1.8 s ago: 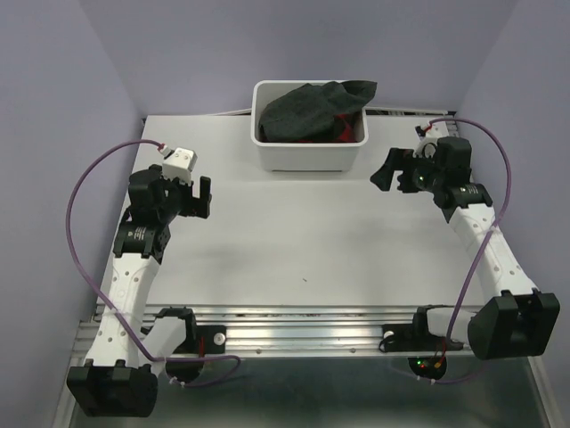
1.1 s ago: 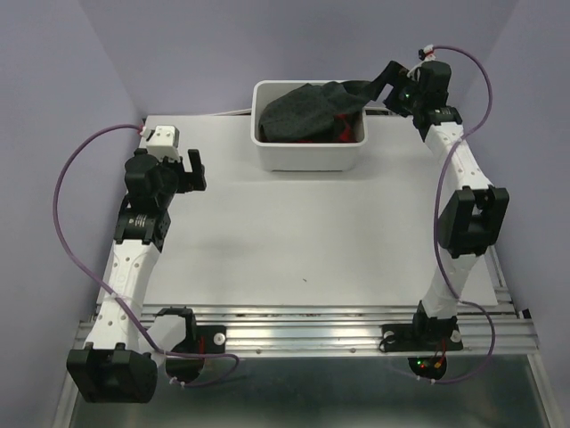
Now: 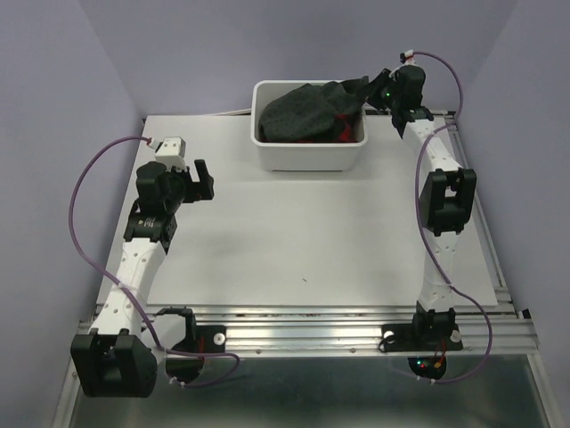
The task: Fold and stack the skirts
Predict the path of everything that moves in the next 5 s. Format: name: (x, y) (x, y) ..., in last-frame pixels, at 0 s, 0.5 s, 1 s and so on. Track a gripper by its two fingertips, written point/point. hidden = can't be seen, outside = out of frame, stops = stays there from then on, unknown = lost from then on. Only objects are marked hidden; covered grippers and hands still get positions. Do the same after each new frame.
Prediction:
dark grey dotted skirt: (309, 111) (296, 100) (332, 81) (376, 163) (340, 214) (318, 244) (318, 244) (318, 244) (309, 230) (300, 209) (298, 211)
robot's left gripper: (182, 179)/(212, 179) (187, 178)/(215, 177) (186, 167)/(216, 168) (197, 171)/(225, 180) (199, 178)/(224, 192) (292, 233)/(297, 255) (351, 273)/(352, 289) (341, 281)/(341, 295) (331, 267)/(331, 267) (310, 187)/(310, 187) (317, 206)/(317, 206)
robot's right gripper: (356, 90)/(357, 91) (321, 46)/(321, 46) outside (331, 85)/(331, 85) (254, 204)/(273, 195) (391, 181)/(421, 176) (390, 216)/(416, 216) (391, 218)/(415, 219) (390, 220)/(415, 220) (384, 218)/(405, 215) (366, 217)/(376, 224)

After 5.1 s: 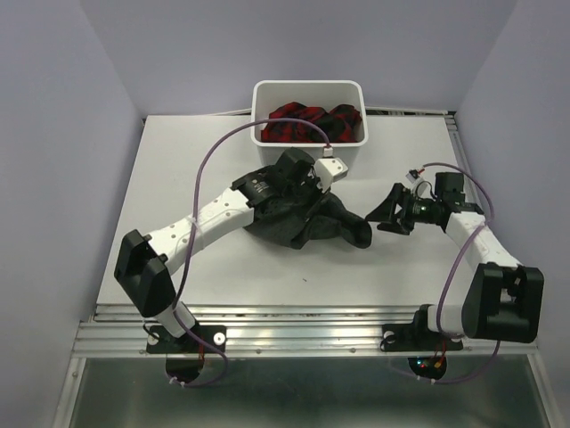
robot's left gripper: (318, 208)/(318, 208) (319, 202)/(319, 202) (314, 202)/(314, 202) (302, 219)/(306, 226) (304, 221)/(314, 238) (319, 240)/(327, 260) (321, 246)/(328, 266) (321, 252)/(328, 270) (309, 237)/(309, 237) (309, 223)/(313, 228) (307, 240)/(307, 240)
robot's right gripper: (365, 218)/(376, 226) (362, 228)/(371, 240) (366, 227)/(366, 227) (365, 203)/(365, 203) (361, 208)/(361, 208) (361, 213)/(361, 213) (360, 221)/(360, 221) (359, 221)/(359, 221) (359, 221)/(365, 220) (361, 219)/(361, 219) (355, 219)/(365, 219)

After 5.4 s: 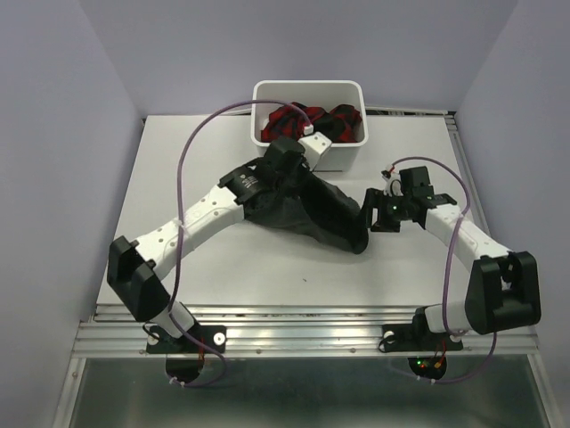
dark grey dotted skirt: (303, 205) (290, 196) (298, 168) (307, 160) (285, 190) (273, 209) (279, 209) (279, 207) (281, 208) stops
robot's left gripper: (300, 180)/(300, 180) (287, 163)/(287, 163) (260, 140)/(260, 140) (240, 108)/(240, 108) (257, 140)/(257, 140) (284, 155)/(284, 155) (290, 155)/(290, 155) (288, 153)/(288, 154) (253, 194)/(271, 205) (251, 212)/(270, 221) (272, 203)/(277, 205)
robot's right gripper: (352, 226)/(368, 229) (342, 229)/(352, 236) (361, 162)/(361, 162) (383, 99)/(383, 99) (353, 152)/(376, 145) (326, 178)/(338, 166) (296, 197)/(306, 187) (298, 192)/(298, 192) (301, 182)/(301, 182) (304, 180)/(304, 180) (306, 178)/(306, 178)

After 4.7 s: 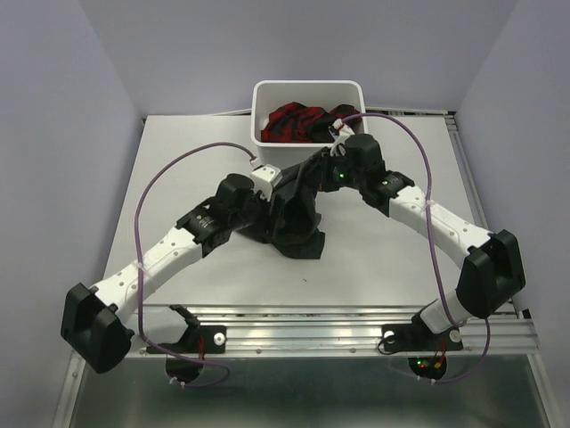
dark grey dotted skirt: (285, 209) (286, 202) (294, 171) (302, 145) (301, 167) (301, 198) (300, 234) (300, 234) (300, 234) (301, 233) (310, 231)
robot's left gripper: (265, 211)/(284, 221) (263, 195)/(263, 195) (222, 127)/(222, 127) (227, 131)/(227, 131) (233, 168)/(233, 168) (229, 142)/(229, 143) (216, 207)/(230, 242) (223, 189)/(238, 198) (216, 198)/(231, 200) (214, 218)/(225, 215) (233, 231)/(233, 231)
robot's right gripper: (303, 179)/(303, 179) (321, 173)/(321, 173) (374, 112)/(374, 112) (370, 107)/(370, 107) (365, 146)/(365, 146) (372, 139)/(372, 139) (383, 218)/(398, 183) (355, 210)/(366, 201) (370, 220)/(383, 218) (366, 228)/(372, 229) (379, 210)/(379, 210)

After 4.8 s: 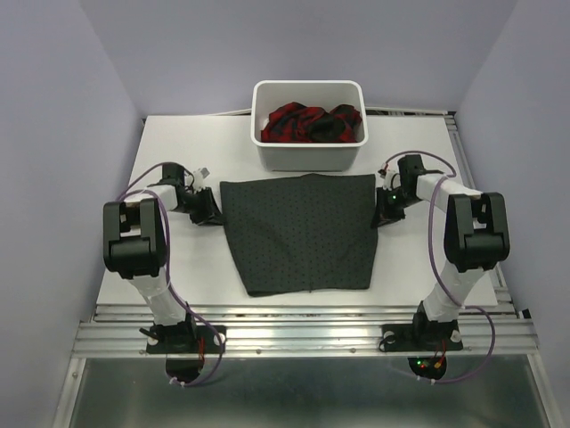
dark grey dotted skirt: (302, 232) (322, 231) (321, 231) (321, 231) (321, 231) (328, 234) (329, 233) (327, 233) (311, 239) (295, 248) (293, 250)
robot's left gripper: (223, 223)/(226, 222) (247, 237)/(253, 237) (212, 197)/(219, 210) (212, 183)/(215, 198) (216, 188)/(216, 203) (223, 218)/(220, 233) (240, 229)/(236, 242) (241, 225)/(238, 232) (212, 215)/(212, 215) (212, 191)/(212, 191) (257, 175)/(257, 175)
robot's right gripper: (373, 226)/(373, 226) (377, 199)/(394, 197) (308, 206)/(318, 196) (267, 290)/(275, 273) (288, 294)/(293, 279) (311, 292)/(311, 292) (314, 287)/(314, 287) (315, 289)/(315, 289) (289, 282)/(289, 282) (294, 285)/(294, 285) (323, 269)/(323, 269)

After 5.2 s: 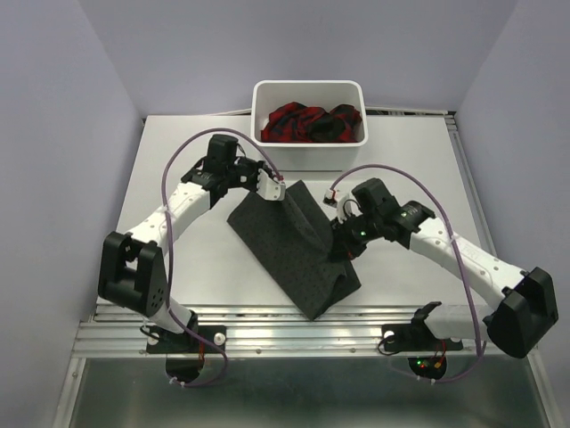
dark grey dotted skirt: (295, 250) (297, 247) (300, 244) (301, 241) (301, 239) (299, 241) (293, 247) (294, 242) stops
robot's left gripper: (266, 168)/(266, 168) (281, 169)/(281, 169) (289, 169)/(289, 169) (303, 160)/(302, 172) (282, 132)/(294, 152) (228, 198)/(239, 196) (258, 212)/(260, 210) (224, 152)/(239, 154) (293, 177)/(316, 195) (317, 194)/(331, 202) (321, 212)/(332, 216)
robot's right gripper: (329, 259)/(329, 259) (327, 260)/(327, 260) (337, 256)/(337, 256) (337, 257)/(342, 257) (337, 239)/(355, 239) (340, 256)/(342, 257) (321, 272)/(325, 274) (321, 231)/(331, 235) (338, 222)/(342, 225) (335, 218)/(336, 219) (336, 219)/(336, 219)

